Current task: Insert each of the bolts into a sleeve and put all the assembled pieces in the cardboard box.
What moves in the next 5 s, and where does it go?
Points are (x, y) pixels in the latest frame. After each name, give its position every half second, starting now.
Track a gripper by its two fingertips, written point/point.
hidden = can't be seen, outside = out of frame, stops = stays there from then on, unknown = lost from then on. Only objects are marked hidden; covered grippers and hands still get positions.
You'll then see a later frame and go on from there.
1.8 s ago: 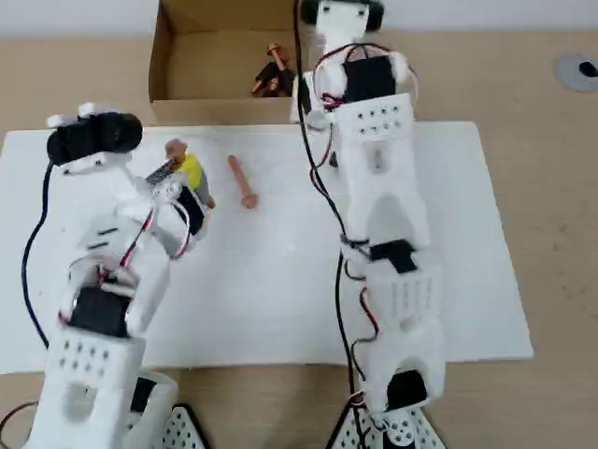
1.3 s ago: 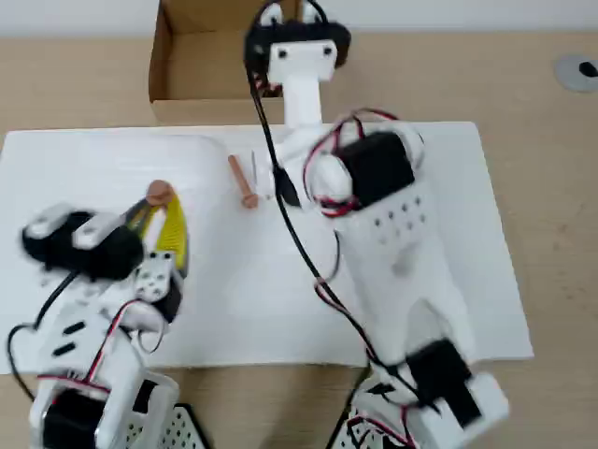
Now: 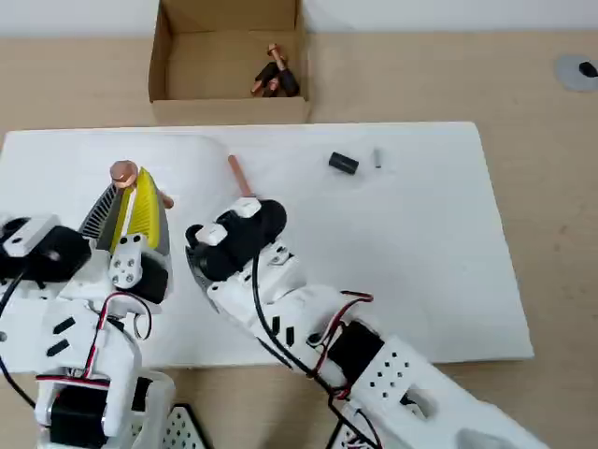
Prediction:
copper bolt: (146, 187) (178, 209) (174, 214) (163, 209) (175, 207) (183, 213) (191, 220) (203, 140) (216, 60) hidden hidden
black sleeve: (197, 237) (201, 239) (199, 238) (197, 237) (200, 239) (201, 239) (202, 239) (212, 158) (222, 77) hidden hidden
left gripper: (119, 181)/(142, 168) (154, 197)/(177, 189) (151, 206)/(175, 197) (136, 198)/(162, 188) (149, 195)/(174, 186) (158, 200)/(185, 194) (166, 204)/(195, 202) (152, 216)/(173, 215) (137, 228)/(150, 228) (132, 233)/(139, 233) (136, 236)/(143, 237)
right gripper: (189, 248)/(208, 233) (192, 251)/(211, 235) (192, 250)/(210, 234) (189, 249)/(208, 233) (192, 250)/(210, 234) (192, 250)/(211, 234) (192, 251)/(211, 235) (200, 168)/(222, 155) (208, 85)/(233, 75) (243, 33)/(266, 27) (269, 44)/(289, 39)

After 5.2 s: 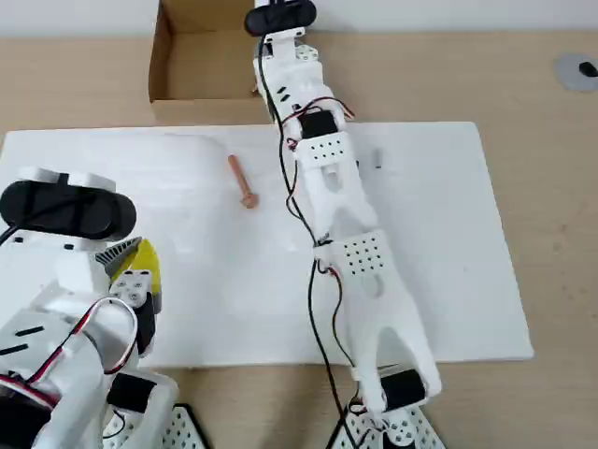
copper bolt: (243, 182) (243, 182) (243, 182) (243, 182) (243, 182) (244, 182) (245, 182) (244, 179) (236, 165) (227, 150) (211, 230)
left gripper: (139, 238)/(146, 239) (138, 242)/(144, 242) (138, 217)/(146, 216) (155, 182)/(173, 163) (189, 188)/(222, 140) (208, 188)/(234, 154) (227, 189)/(246, 168) (242, 185)/(254, 178) (235, 165)/(246, 170) (228, 145)/(237, 162) (205, 225)/(210, 242)
right gripper: (273, 59)/(292, 54) (266, 62)/(290, 54) (273, 69)/(303, 59) (308, 86)/(338, 80) (355, 105)/(386, 102) (359, 129)/(390, 126) (363, 154)/(394, 151) (366, 174)/(397, 171) (363, 178)/(394, 175) (360, 182)/(391, 179) (360, 182)/(391, 179)

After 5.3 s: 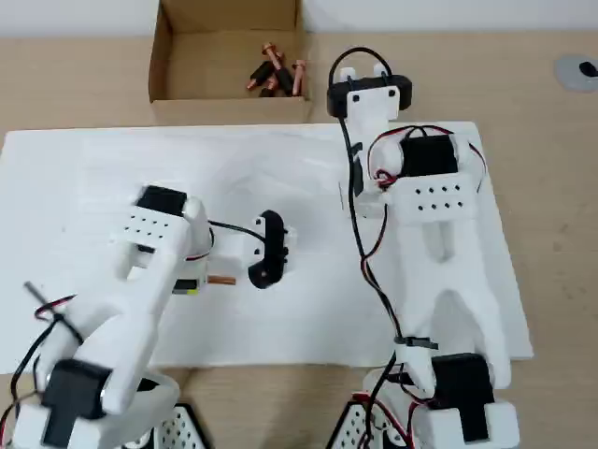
copper bolt: (202, 279) (204, 285) (204, 286) (204, 287) (205, 287) (205, 288) (202, 280) (184, 222) (162, 223) (149, 229) (156, 237)
left gripper: (192, 273)/(193, 290) (200, 262)/(206, 283) (177, 256)/(224, 239) (180, 280)/(211, 251) (178, 306)/(206, 278) (190, 305)/(204, 283) (196, 289)/(206, 276) (178, 231)/(188, 217) (157, 222)/(170, 218) (143, 220)/(159, 224) (146, 235)/(166, 237)
right gripper: (360, 182)/(391, 179) (360, 183)/(391, 180) (360, 183)/(391, 180) (360, 183)/(391, 180) (360, 183)/(391, 180) (360, 183)/(391, 180) (358, 193)/(389, 189) (358, 193)/(389, 189) (357, 185)/(388, 181) (356, 177)/(387, 173) (367, 172)/(398, 170)

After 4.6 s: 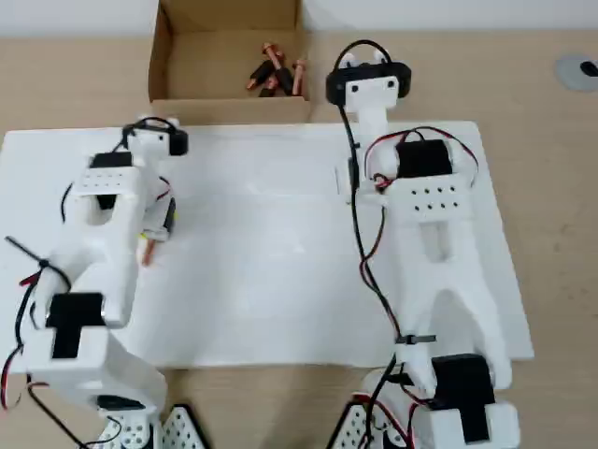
copper bolt: (153, 234) (157, 238) (168, 241) (175, 243) (175, 243) (175, 243) (169, 242) (164, 240) (160, 236) (156, 222) (154, 235)
left gripper: (146, 226)/(162, 229) (146, 237)/(167, 239) (138, 226)/(169, 229) (133, 215)/(171, 220) (133, 212)/(171, 217) (133, 214)/(171, 219) (142, 217)/(178, 224) (156, 219)/(186, 228) (156, 223)/(175, 230) (150, 220)/(169, 226) (148, 232)/(165, 239)
right gripper: (357, 175)/(388, 171) (370, 171)/(401, 169) (364, 164)/(397, 159) (361, 162)/(394, 155) (367, 162)/(390, 157) (370, 161)/(389, 157) (393, 146)/(413, 145) (417, 131)/(435, 132) stops

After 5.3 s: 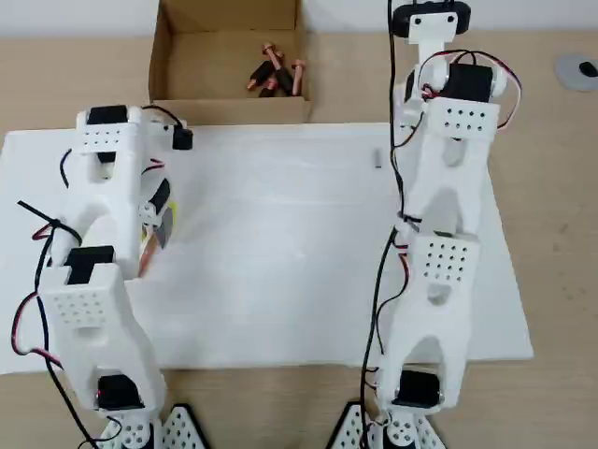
copper bolt: (153, 243) hidden hidden hidden hidden (138, 180) (132, 192) (141, 195) (154, 190) (175, 181) (210, 202)
black sleeve: hidden hidden hidden hidden hidden (236, 254) (236, 253) (230, 239) (224, 226) stops
left gripper: (147, 239)/(163, 246) (126, 210)/(142, 214) (106, 182)/(121, 183) (104, 173)/(119, 172) (114, 177)/(131, 174) (124, 182)/(142, 177) (120, 197)/(140, 188) (127, 200)/(149, 191) (140, 194)/(163, 187) (163, 182)/(183, 178) (196, 200)/(217, 199)
right gripper: (417, 131)/(435, 132) (368, 116)/(386, 114) (319, 101)/(336, 96) (285, 129)/(302, 121) (261, 186)/(280, 174) (237, 242)/(257, 227) (228, 264)/(249, 247) (220, 248)/(240, 229) (211, 232)/(231, 211) stops

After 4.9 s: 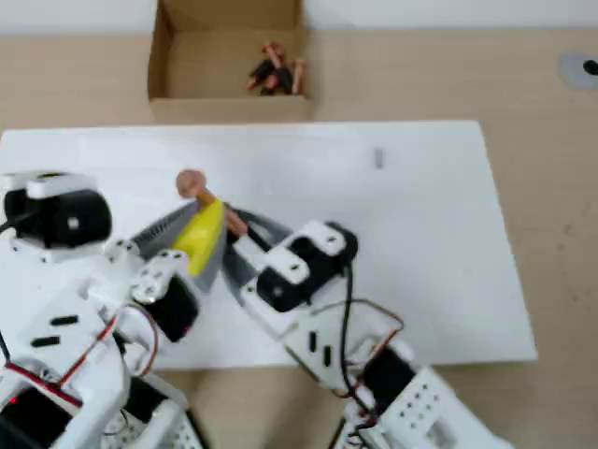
copper bolt: (211, 203) (204, 196) (197, 190) (192, 184) (194, 183) (196, 183) (198, 189) (197, 189) (191, 176) (189, 180) (197, 193)
left gripper: (198, 201)/(219, 200) (189, 197)/(212, 194) (181, 192)/(205, 187) (174, 188)/(199, 182) (178, 183)/(201, 179) (181, 180)/(203, 178) (183, 187)/(205, 185) (182, 188)/(204, 186) (178, 175)/(198, 172) (176, 179)/(196, 176) (182, 193)/(205, 190)

